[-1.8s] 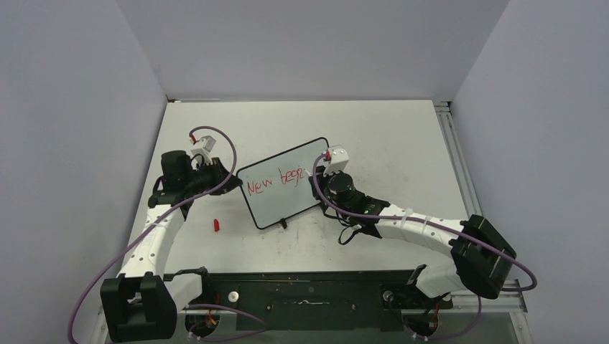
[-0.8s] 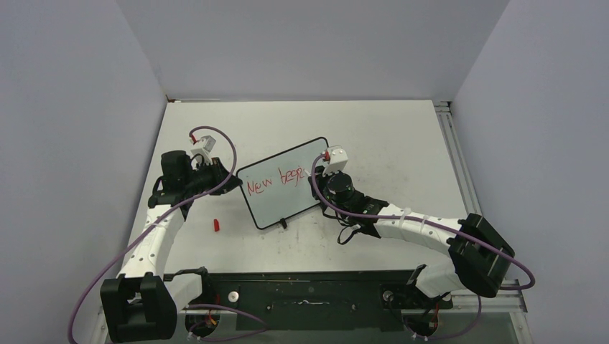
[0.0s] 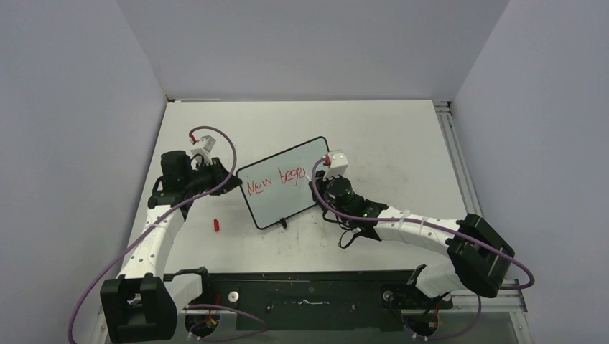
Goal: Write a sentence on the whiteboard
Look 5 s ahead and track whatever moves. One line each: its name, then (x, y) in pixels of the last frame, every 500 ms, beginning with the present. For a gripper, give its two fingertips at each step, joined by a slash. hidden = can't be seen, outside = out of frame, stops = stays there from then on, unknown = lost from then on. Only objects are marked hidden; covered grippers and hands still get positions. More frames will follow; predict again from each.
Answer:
white marker with red ink: (313, 186) (312, 186) (313, 182) (313, 178) (314, 174) (317, 179) (320, 183) (321, 182) (323, 178) stops
robot's right gripper: (312, 182)/(315, 181) (312, 183)/(315, 182) (312, 178)/(316, 177) (311, 174)/(315, 173) (314, 172)/(318, 171) (316, 176)/(320, 176) (319, 180)/(322, 180) (321, 179)/(325, 178) (321, 175)/(325, 175) stops

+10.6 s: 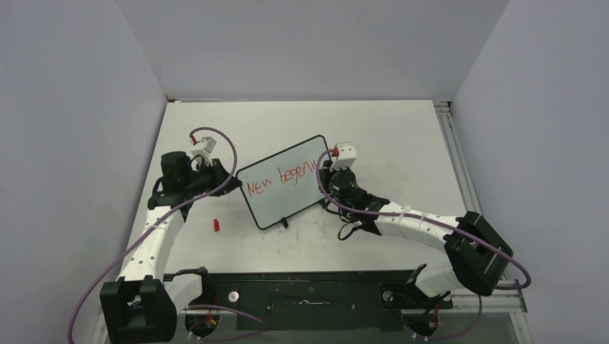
white marker with red ink: (323, 173) (324, 171) (324, 173) (326, 177) (332, 174) (336, 167) (334, 167) (332, 169) stops
robot's right gripper: (320, 170)/(324, 169) (323, 168)/(327, 168) (323, 170)/(327, 170) (325, 174)/(329, 174) (328, 170)/(332, 170) (333, 164)/(337, 164) (332, 164)/(335, 163) (330, 166)/(334, 166) (329, 167)/(333, 166) stops

